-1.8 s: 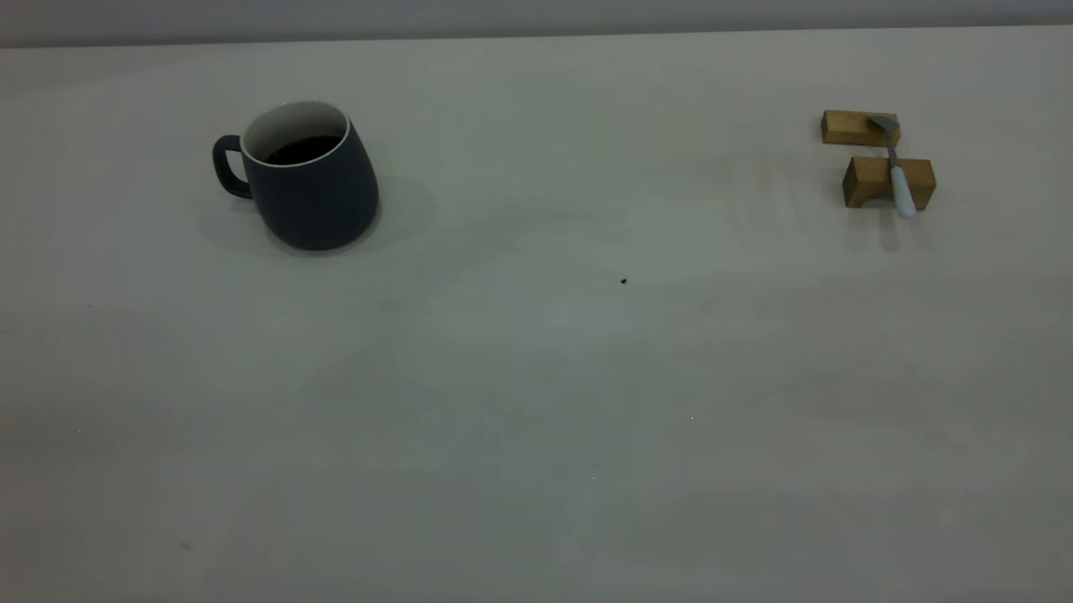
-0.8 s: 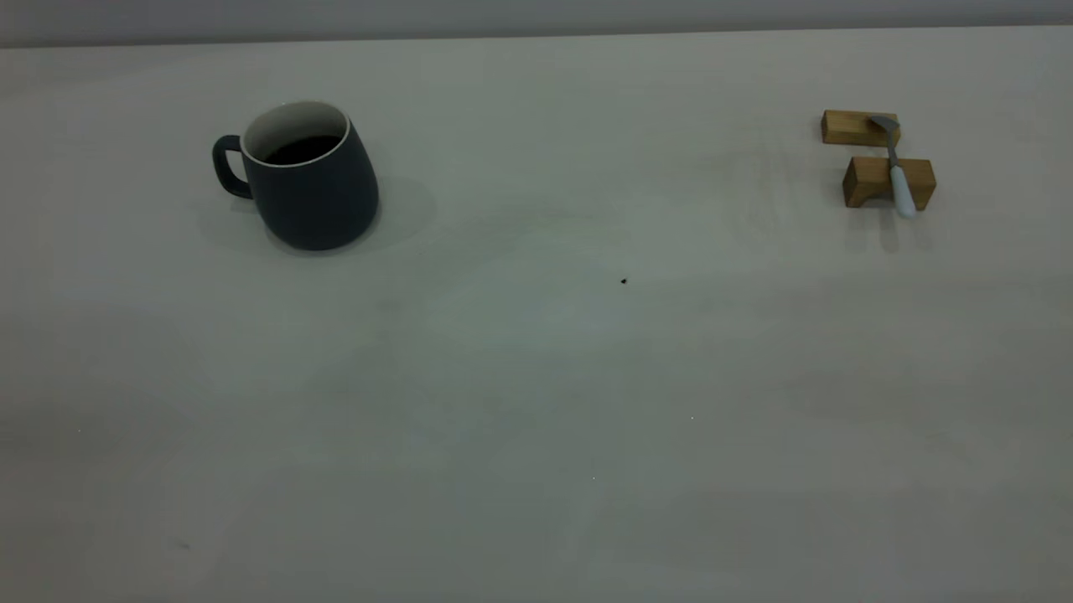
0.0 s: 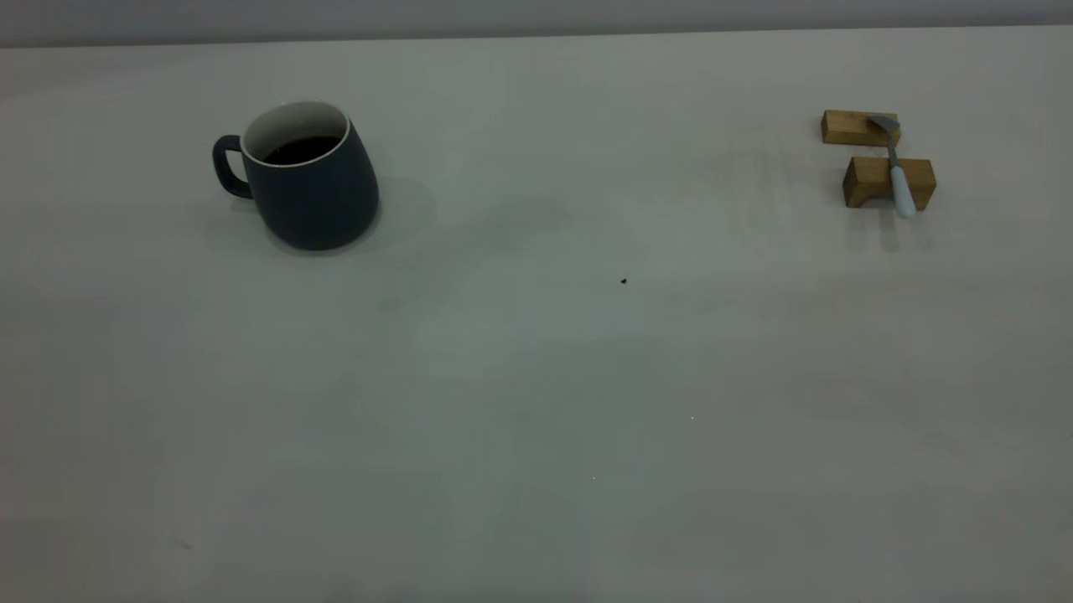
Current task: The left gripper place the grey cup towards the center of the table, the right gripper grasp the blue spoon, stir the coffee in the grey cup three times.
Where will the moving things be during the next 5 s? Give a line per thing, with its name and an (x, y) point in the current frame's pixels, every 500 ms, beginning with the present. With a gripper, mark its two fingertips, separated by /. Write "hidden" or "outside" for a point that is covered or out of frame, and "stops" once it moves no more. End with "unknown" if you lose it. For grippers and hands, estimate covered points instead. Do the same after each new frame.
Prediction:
dark grey cup with coffee: (303, 176) (303, 176) (303, 176) (303, 176) (303, 176) (307, 177) (349, 192) (451, 210) (543, 213) (569, 205) (573, 203)
robot's left gripper: outside outside (73, 59)/(100, 115) (189, 91)/(184, 151) (223, 109)/(211, 168) (249, 130)/(234, 185) (258, 170)/(254, 189) (395, 192)/(393, 212) (482, 201)/(482, 222) (507, 186)/(509, 206) (509, 155)/(516, 220)

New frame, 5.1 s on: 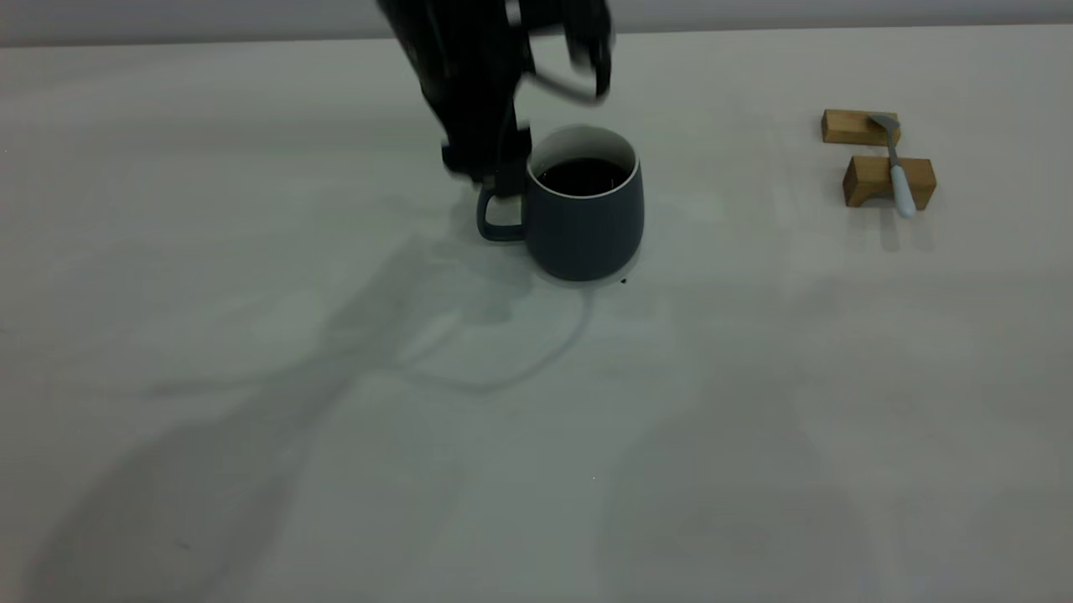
robot's left gripper: (505, 132)/(515, 199) outside outside outside outside outside outside stops

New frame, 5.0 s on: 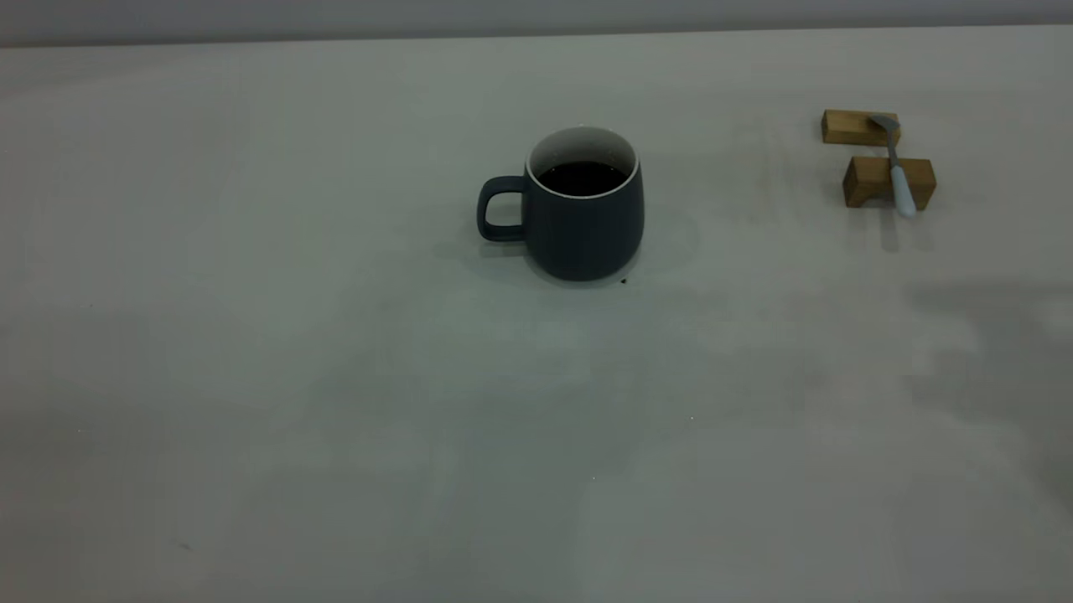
spoon with light blue handle: (895, 166) (895, 166) (895, 166) (885, 122) (872, 64) (859, 6) hidden (587, 12) (575, 60) (562, 111) (597, 135)
robot's right gripper: outside (943, 188)/(1022, 181) (886, 200)/(953, 191) (874, 209)/(936, 197) (905, 212)/(919, 209) (831, 17)/(845, 25) outside outside (516, 6)/(519, 20) (526, 62)/(527, 74) (574, 87)/(575, 98)

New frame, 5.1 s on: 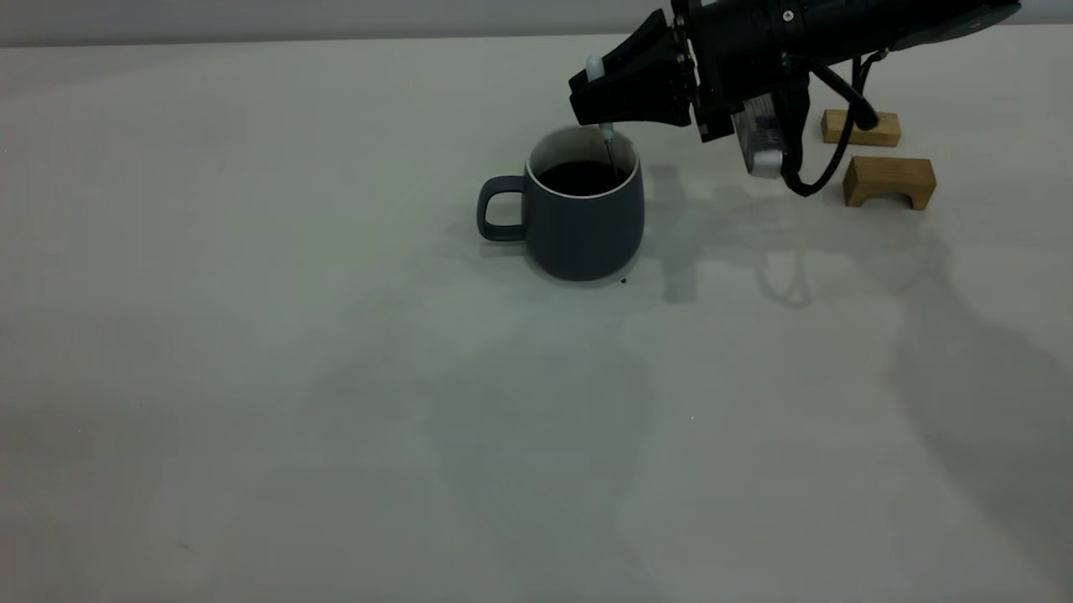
spoon with light blue handle: (609, 139) (557, 137) (573, 131) (609, 151) (610, 146) (579, 152) (555, 152) (586, 155) (585, 160) (558, 166) (547, 169)
robot's right gripper: (577, 97)/(578, 107) (525, 90)/(524, 100) (549, 83)/(550, 95) (559, 117)/(560, 127) (538, 80)/(538, 93) (566, 121)/(567, 131) (518, 99)/(517, 110) (556, 107)/(557, 118) (580, 160)/(590, 191) (569, 127)/(602, 199) outside

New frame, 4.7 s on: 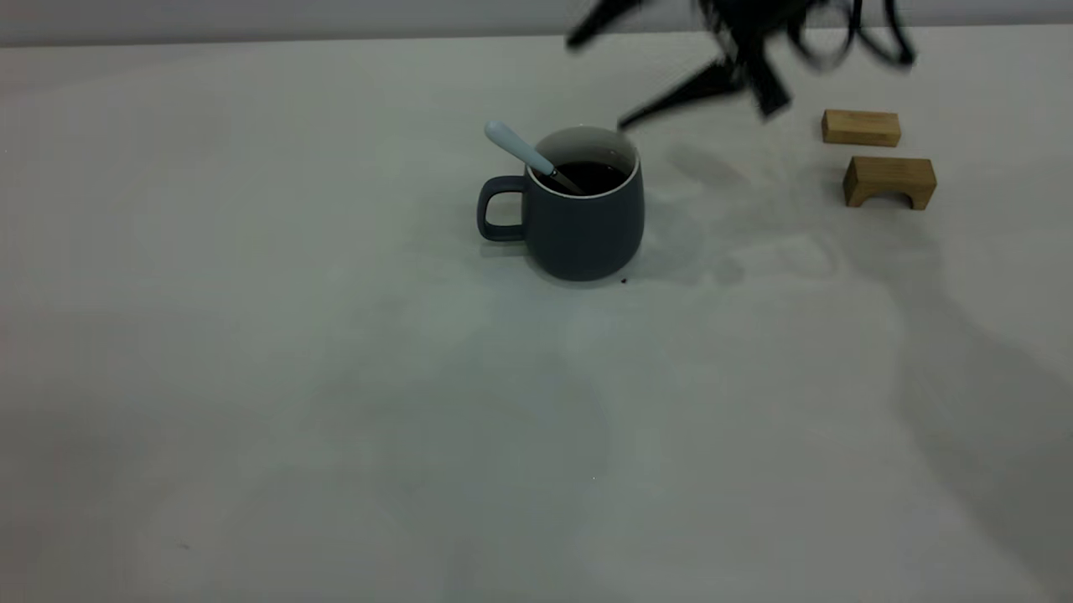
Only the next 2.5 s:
robot's right gripper: (572, 39)/(621, 121) outside outside outside outside outside

